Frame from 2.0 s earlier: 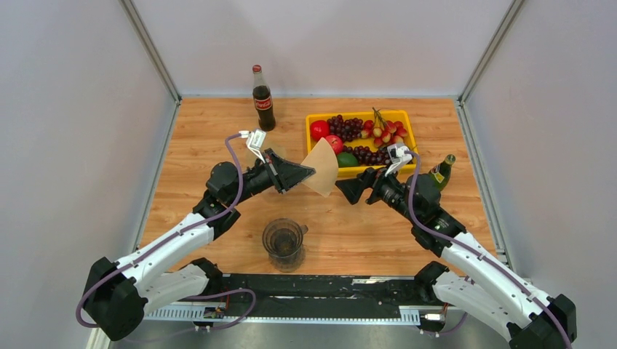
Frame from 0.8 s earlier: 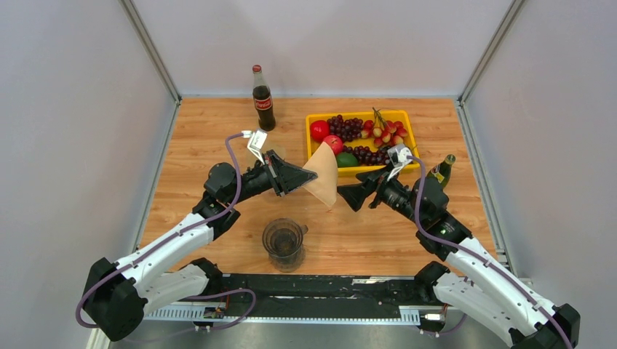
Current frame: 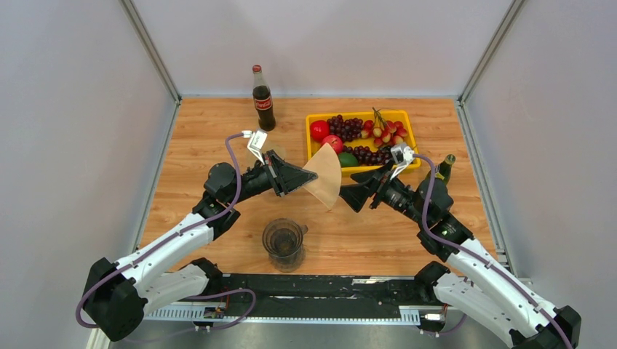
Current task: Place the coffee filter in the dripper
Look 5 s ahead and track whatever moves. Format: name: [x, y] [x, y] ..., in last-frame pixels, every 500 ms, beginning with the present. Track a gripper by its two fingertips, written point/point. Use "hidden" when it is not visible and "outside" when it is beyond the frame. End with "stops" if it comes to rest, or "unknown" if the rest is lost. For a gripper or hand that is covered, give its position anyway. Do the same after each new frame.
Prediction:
brown paper coffee filter: [325, 176] [327, 182] [329, 184] [332, 183] [337, 176] [357, 169] stops
robot's left gripper: [316, 174]/[316, 174] [321, 180]/[321, 180] [322, 182]/[322, 182] [325, 182]/[325, 182] [325, 177]/[327, 181] [330, 163]/[345, 174] [338, 169]/[359, 179] [341, 170]/[363, 183] [333, 172]/[357, 186] stops
robot's right gripper: [335, 188]/[350, 176] [326, 187]/[338, 175] [326, 182]/[330, 176] [327, 181]/[327, 181] [335, 173]/[335, 172] [359, 164]/[359, 164] [355, 172]/[355, 172] stops

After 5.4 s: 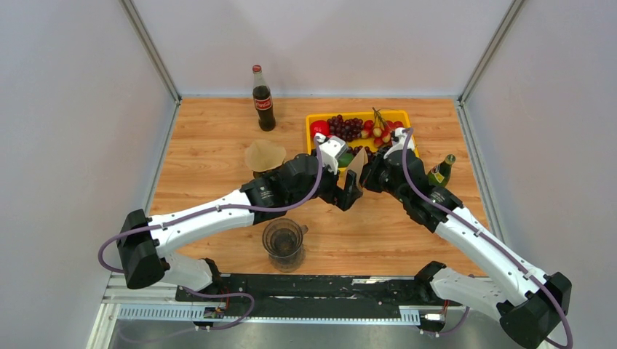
brown paper coffee filter: [357, 171] [357, 170] [355, 171] [354, 172] [353, 173] [351, 176] [352, 177] [349, 182] [346, 185] [338, 177] [312, 186]
robot's left gripper: [339, 177]/[362, 192] [328, 170]/[354, 181] [322, 163]/[349, 171] [330, 169]/[352, 177] [341, 170]/[347, 171] [334, 169]/[336, 169] [335, 170]/[337, 171] [335, 171]/[335, 172] [333, 170]/[333, 170] [325, 166]/[325, 166] [303, 174]/[303, 174]
robot's right gripper: [355, 172]/[355, 172] [355, 172]/[355, 172] [355, 173]/[355, 173] [354, 173]/[355, 173] [353, 174]/[354, 174] [360, 177]/[361, 177] [364, 173]/[365, 173] [355, 177]/[362, 176] [356, 171]/[383, 168] [375, 166]/[405, 171] [377, 174]/[407, 180]

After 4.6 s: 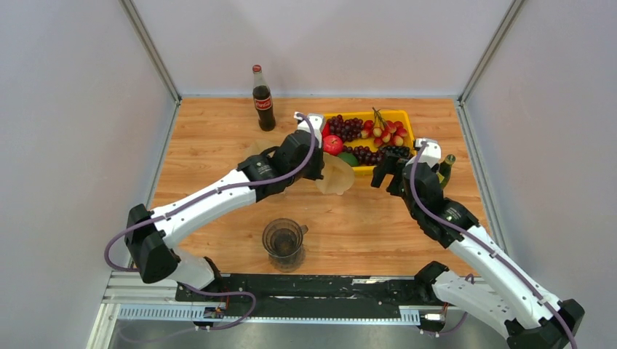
brown paper coffee filter: [335, 174] [304, 194] [282, 224] [284, 236] [283, 236] [281, 235] [283, 236] [283, 238] stops
robot's left gripper: [323, 163]/[323, 163] [291, 184]/[291, 184] [272, 217]/[273, 218] [273, 230]/[275, 230] [266, 229]/[280, 233] [257, 215]/[278, 221] [273, 219]/[283, 223] [281, 238]/[286, 241] stops

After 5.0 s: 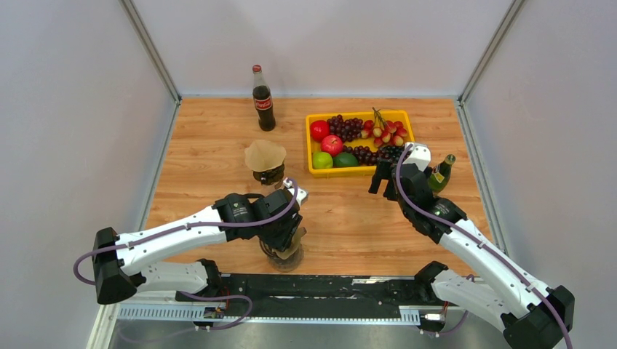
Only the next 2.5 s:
robot's left gripper: [280, 239]/[289, 245] [282, 238]/[290, 243] [279, 228]/[289, 233] [237, 180]/[269, 183] [192, 170]/[219, 154] [189, 183]/[211, 164]
robot's right gripper: [374, 178]/[404, 183] [374, 178]/[404, 182] [374, 178]/[404, 182] [376, 176]/[406, 181] [382, 173]/[412, 179] [386, 172]/[416, 180]

